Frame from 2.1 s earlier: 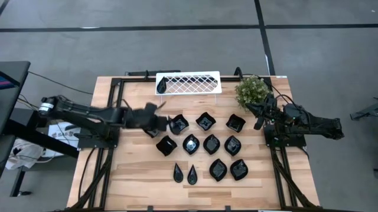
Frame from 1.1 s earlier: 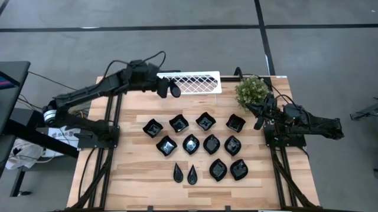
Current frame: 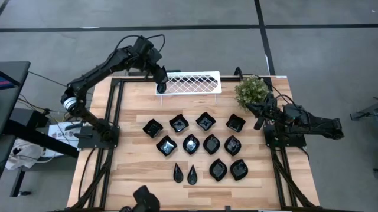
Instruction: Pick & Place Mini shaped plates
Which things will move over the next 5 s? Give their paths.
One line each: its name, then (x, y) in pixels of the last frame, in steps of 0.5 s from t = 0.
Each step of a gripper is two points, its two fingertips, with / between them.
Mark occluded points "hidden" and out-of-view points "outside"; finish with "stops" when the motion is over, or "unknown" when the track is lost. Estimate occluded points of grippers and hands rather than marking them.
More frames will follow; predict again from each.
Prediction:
black teardrop plate: (164, 77) (163, 79) (162, 82) (161, 84) stops
robot's left gripper: (163, 71)/(163, 71) (162, 74)/(162, 74) (162, 78)/(162, 78) (161, 78)/(161, 78) (161, 79)/(161, 79) (161, 78)/(162, 79) (159, 76)/(161, 78) (164, 86)/(165, 88) (169, 103)/(171, 105) (170, 120)/(172, 122) (169, 146)/(173, 148)

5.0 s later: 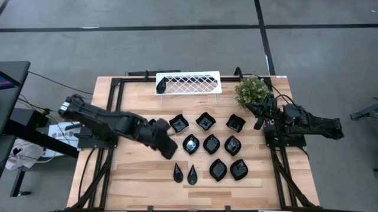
robot's left gripper: (169, 146)/(173, 148) (172, 160)/(176, 163) (175, 168)/(180, 170) (173, 175)/(178, 177) (171, 171)/(176, 172) (175, 169)/(179, 170) stops

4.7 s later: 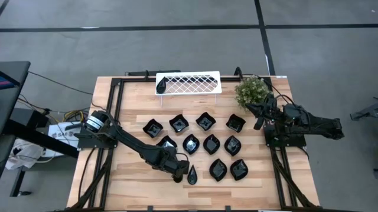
black teardrop plate: (178, 174) (178, 174) (179, 173) (180, 170) (181, 152) (180, 130) (175, 114) (170, 98) (166, 84) (162, 82) (162, 83)
robot's left gripper: (175, 169)/(179, 169) (176, 169)/(179, 170) (177, 171)/(178, 171) (177, 169)/(177, 169) (180, 148)/(180, 148) (179, 124)/(179, 124) (176, 107)/(176, 107) (172, 92)/(172, 92) (165, 79)/(165, 79) (161, 77)/(161, 77) (162, 81)/(163, 81)

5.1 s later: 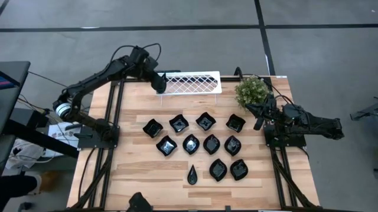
robot's left gripper: (162, 79)/(162, 79) (160, 78)/(160, 78) (162, 79)/(163, 79) (162, 78)/(162, 78) (162, 78)/(163, 79) (160, 75)/(162, 77) (162, 83)/(163, 85) (169, 102)/(170, 104) (176, 125)/(178, 127) (183, 153)/(185, 155) (193, 166)/(195, 168)

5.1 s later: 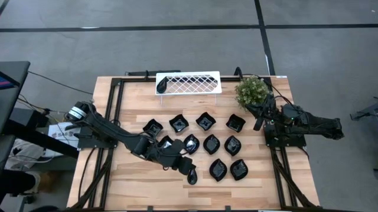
robot's left gripper: (193, 166)/(195, 168) (196, 166)/(198, 167) (209, 175)/(211, 176) (198, 178)/(200, 179) (189, 177)/(191, 178) (189, 174)/(192, 175) (186, 172)/(191, 173) (187, 174)/(192, 175) (187, 174)/(192, 175) stops

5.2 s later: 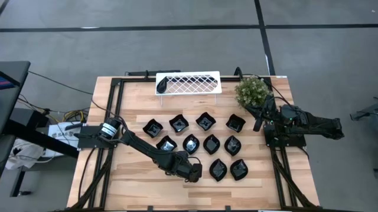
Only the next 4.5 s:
black teardrop plate: (194, 174) (197, 167) (199, 157) (199, 154) (199, 134) (193, 110) (180, 88) (168, 77) (161, 73) (163, 79)
robot's left gripper: (190, 173)/(190, 173) (193, 167)/(193, 167) (195, 154)/(195, 154) (195, 150)/(195, 150) (197, 138)/(197, 138) (191, 102)/(191, 102) (177, 84)/(177, 84) (165, 71)/(165, 71) (160, 70)/(160, 70) (162, 75)/(162, 75)

